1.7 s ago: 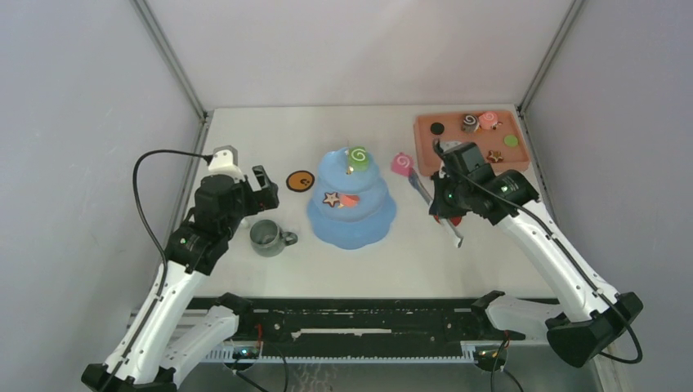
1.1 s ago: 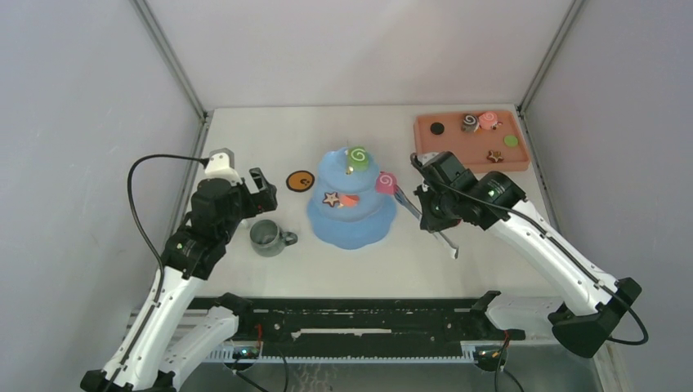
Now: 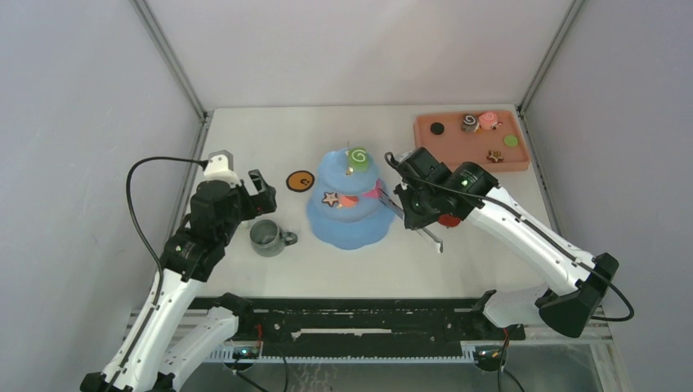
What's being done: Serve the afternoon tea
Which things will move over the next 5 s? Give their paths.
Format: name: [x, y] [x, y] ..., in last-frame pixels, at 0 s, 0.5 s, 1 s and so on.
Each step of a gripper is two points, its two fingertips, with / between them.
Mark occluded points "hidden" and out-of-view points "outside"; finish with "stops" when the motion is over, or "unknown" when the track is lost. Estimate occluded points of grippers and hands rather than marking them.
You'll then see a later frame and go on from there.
metal tongs: [409, 220] [409, 218] [424, 213] [455, 180] [476, 152] [471, 141] [464, 131] [460, 132] [462, 140] [465, 146] [468, 145]
robot's right gripper: [411, 224]/[412, 223] [405, 225]/[414, 221] [416, 220]/[426, 216] [474, 175]/[484, 177] [476, 156]/[486, 159] [464, 148]/[475, 152] [457, 132]/[468, 136] [456, 134]/[467, 138] [457, 141]/[469, 144] [461, 153]/[474, 156] [461, 153]/[473, 156]

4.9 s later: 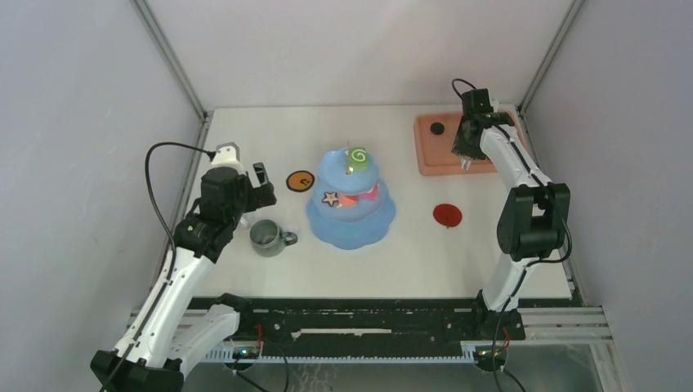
metal tongs: [469, 145] [465, 146] [464, 146] [468, 152] [470, 159] [471, 165] [469, 166] [459, 165] [465, 159] [465, 169] [451, 191]
brown swirl roll cake: hidden hidden hidden [470, 129] [469, 131] [467, 135] [465, 134] [454, 134] [456, 117] [441, 117] [407, 136]
robot's right gripper: [461, 154]/[474, 157] [458, 153]/[470, 156] [467, 154]/[467, 154] [469, 161]/[469, 161] [467, 175]/[467, 175] [473, 174]/[473, 174] [472, 172]/[472, 172] [462, 174]/[462, 174] [468, 165]/[468, 165] [468, 166]/[468, 166] [455, 197]/[455, 197]

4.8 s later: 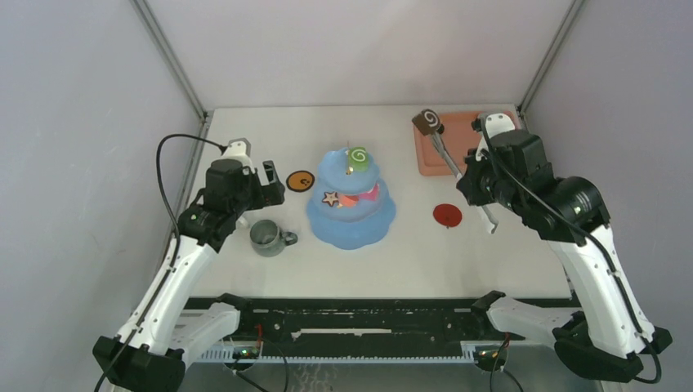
metal tongs: [462, 179] [433, 211] [420, 221] [407, 220] [399, 214] [397, 208] [404, 206] [456, 199] [492, 181] [505, 161] [507, 151]
brown swirl roll cake: [427, 121] [374, 160] [359, 178] [350, 183] [344, 179] stops
robot's right gripper: [465, 183]/[465, 183] [437, 213]/[437, 213] [424, 222]/[424, 222] [412, 221]/[412, 221] [403, 214]/[403, 214] [394, 212]/[401, 207] [398, 214]/[409, 206] [445, 199]/[456, 195] [486, 182]/[495, 184] [499, 170]/[510, 175] [500, 151]/[512, 156]

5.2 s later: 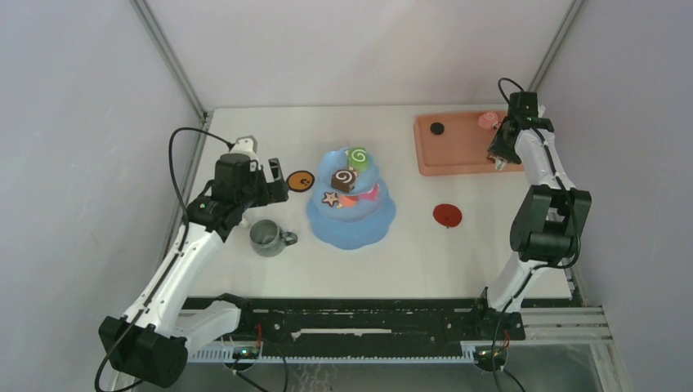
metal tongs: [506, 149] [504, 151] [503, 152] [502, 156] [497, 155] [485, 156] [462, 179] [433, 220] [418, 235] [403, 233] [392, 230]
green round cookie: hidden hidden hidden hidden hidden hidden [455, 143] [417, 186] [406, 206] hidden hidden
robot's right gripper: [498, 155]/[511, 161] [497, 157]/[510, 162] [499, 154]/[512, 159] [501, 156]/[509, 159] [496, 152]/[505, 156] [483, 153]/[492, 156] [454, 178]/[465, 179] [430, 228]/[440, 227] [412, 235]/[422, 232] [388, 231]/[397, 228] [383, 232]/[395, 227]

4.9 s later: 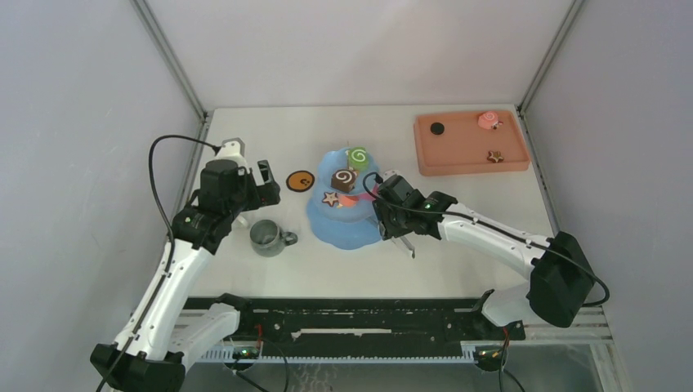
metal tongs: [391, 231] [408, 215] [443, 181] [479, 148] [482, 127] [477, 128] [482, 142] [484, 145] [485, 140] [486, 142] [483, 154]
robot's right gripper: [382, 232]/[395, 227] [399, 230]/[407, 227] [462, 207]/[462, 207] [489, 151]/[496, 154] [471, 125]/[479, 128] [476, 130]/[481, 132] [481, 146]/[486, 148] [483, 154]/[491, 157] [483, 143]/[493, 147] [490, 147]/[490, 147] [488, 161]/[488, 161]

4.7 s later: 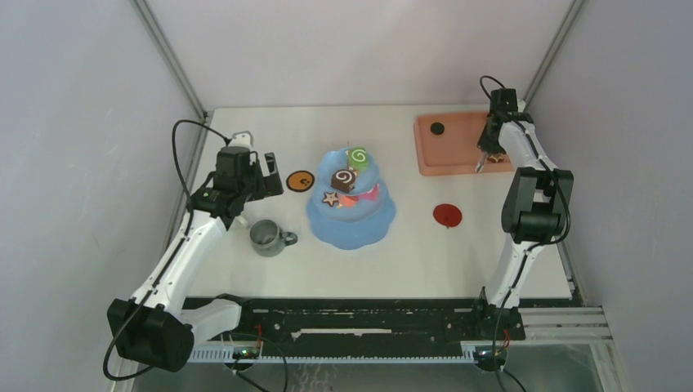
metal tongs: [486, 146] [479, 162] [451, 207] [425, 237] [397, 254] [373, 257] [370, 256] [384, 253] [425, 234] [434, 208] [420, 206]
salmon pink cupcake: hidden [478, 130] [439, 164] [404, 195] [368, 218] [341, 225] [332, 225] stops
robot's right gripper: [489, 152]/[489, 152] [486, 166]/[486, 166] [454, 210]/[454, 210] [426, 244]/[426, 244] [402, 258]/[402, 258] [373, 254]/[373, 254] [363, 260]/[373, 255] [375, 255]/[385, 251] [428, 236]/[435, 236] [429, 207]/[436, 207] [413, 207]/[422, 207]

